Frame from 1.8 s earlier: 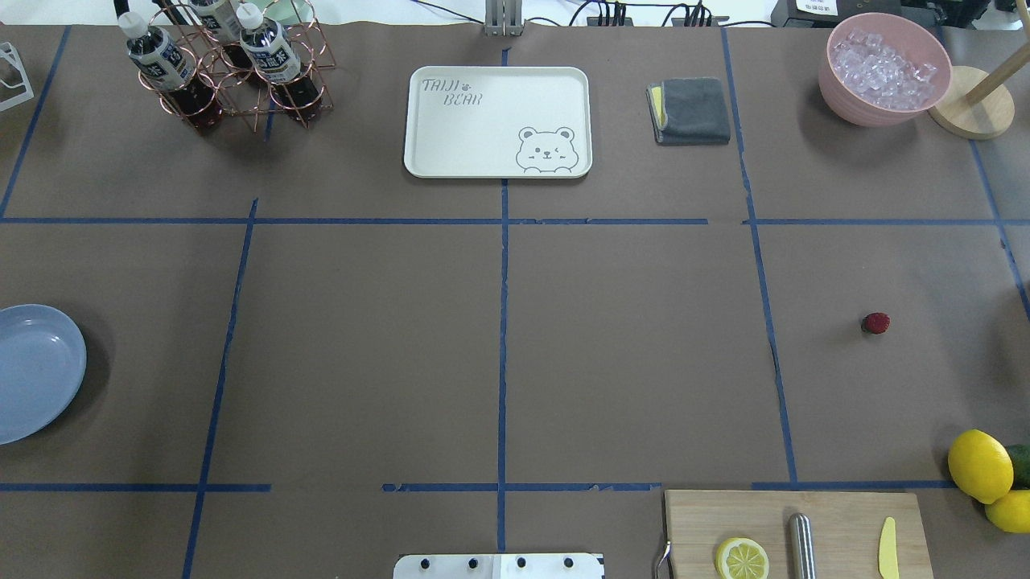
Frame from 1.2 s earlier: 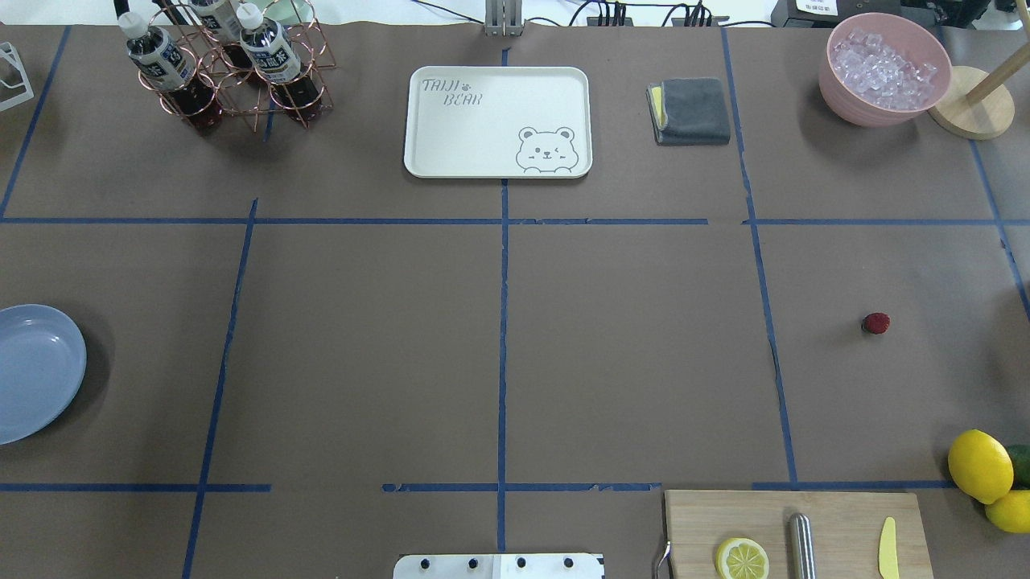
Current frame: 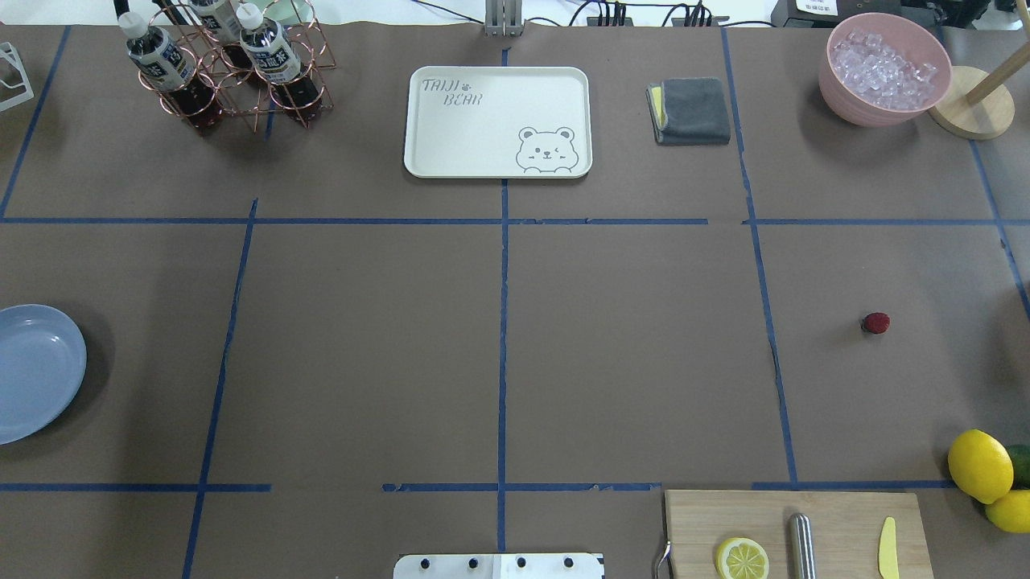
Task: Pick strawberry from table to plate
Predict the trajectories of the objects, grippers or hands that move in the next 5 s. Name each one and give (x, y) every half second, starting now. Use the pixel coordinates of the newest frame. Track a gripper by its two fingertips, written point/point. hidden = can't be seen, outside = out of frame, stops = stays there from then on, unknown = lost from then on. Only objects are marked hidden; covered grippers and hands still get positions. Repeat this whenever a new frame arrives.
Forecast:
blue plate: (13, 375) (13, 375) (13, 375) (13, 375) (14, 375) (28, 375) (102, 352) (224, 290) (384, 304) (492, 324) (502, 333)
robot's left gripper: outside outside outside outside outside outside outside (129, 259)/(132, 260) (364, 290)/(367, 290) (421, 312)/(423, 312) (431, 318)/(434, 318)

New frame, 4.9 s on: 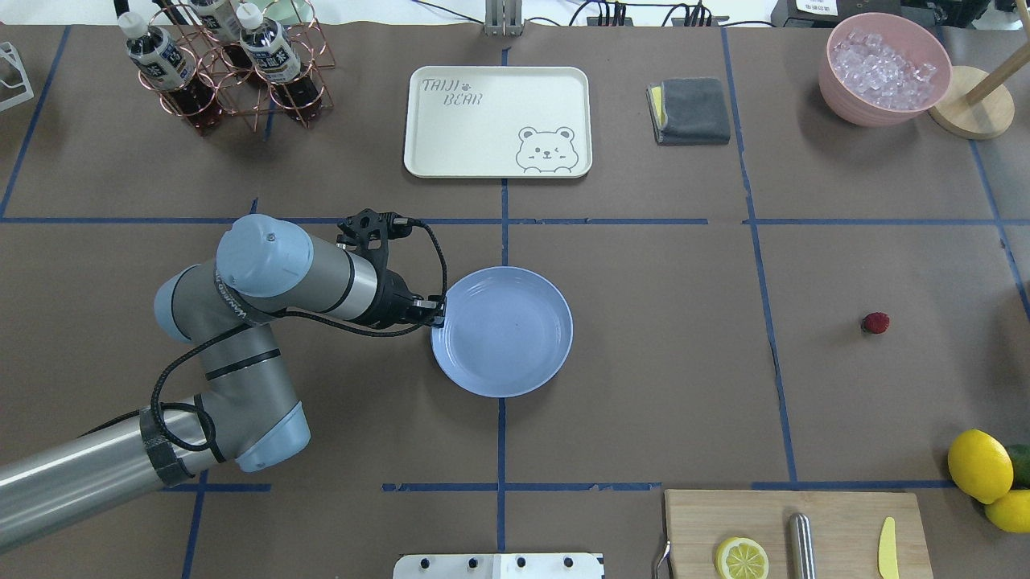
robot's left gripper: (430, 317)/(432, 317) (426, 318)/(441, 318) (370, 281)/(417, 287) (176, 168)/(230, 196) outside outside outside stops
robot's right gripper: outside outside outside outside outside (1015, 209)/outside (929, 260)/(987, 248) (881, 318)/(941, 308) (851, 325)/(906, 314) (846, 325)/(895, 314) (850, 324)/(888, 315)

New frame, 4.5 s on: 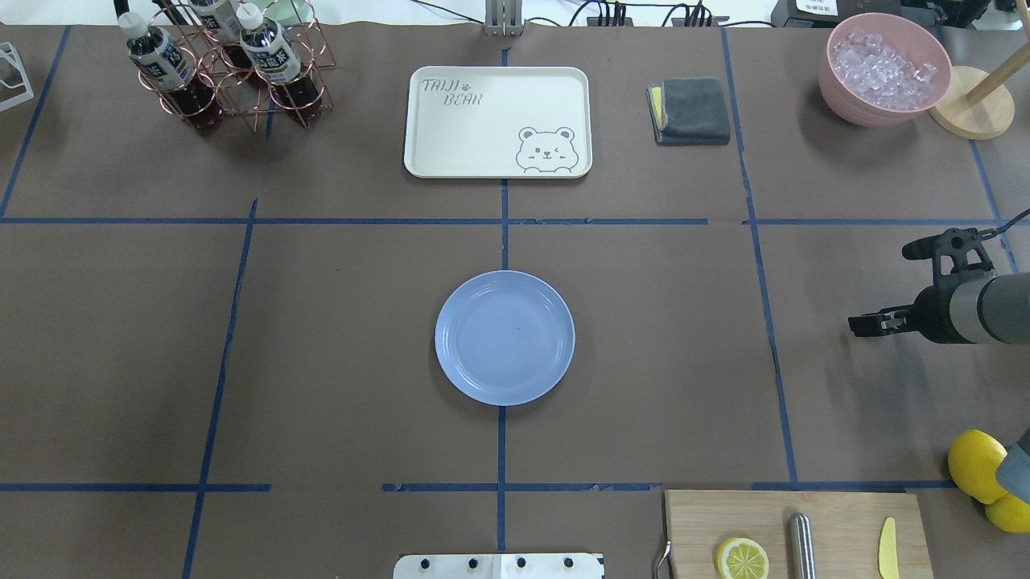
robot's right gripper: (846, 325)/(896, 314) (850, 324)/(889, 315) (853, 323)/(881, 316) (832, 309)/(851, 305) (738, 284)/(757, 281) (606, 295)/(627, 295) (506, 317)/(527, 319) (486, 336)/(508, 337) (488, 337)/(510, 339) (465, 310)/(525, 314) (612, 208)/(681, 201)

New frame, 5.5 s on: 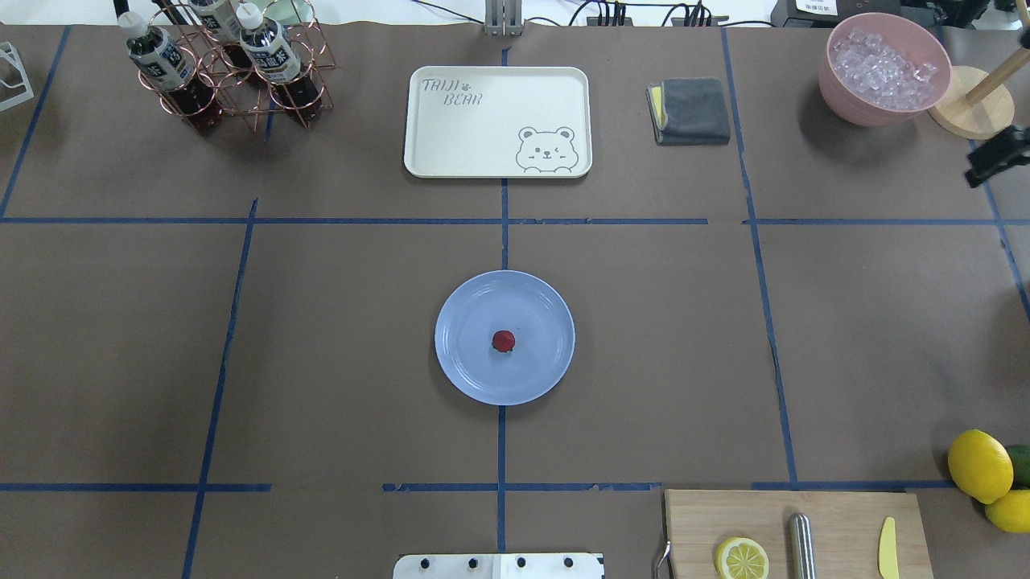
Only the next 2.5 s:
robot's right gripper: (967, 187)/outside outside outside stops

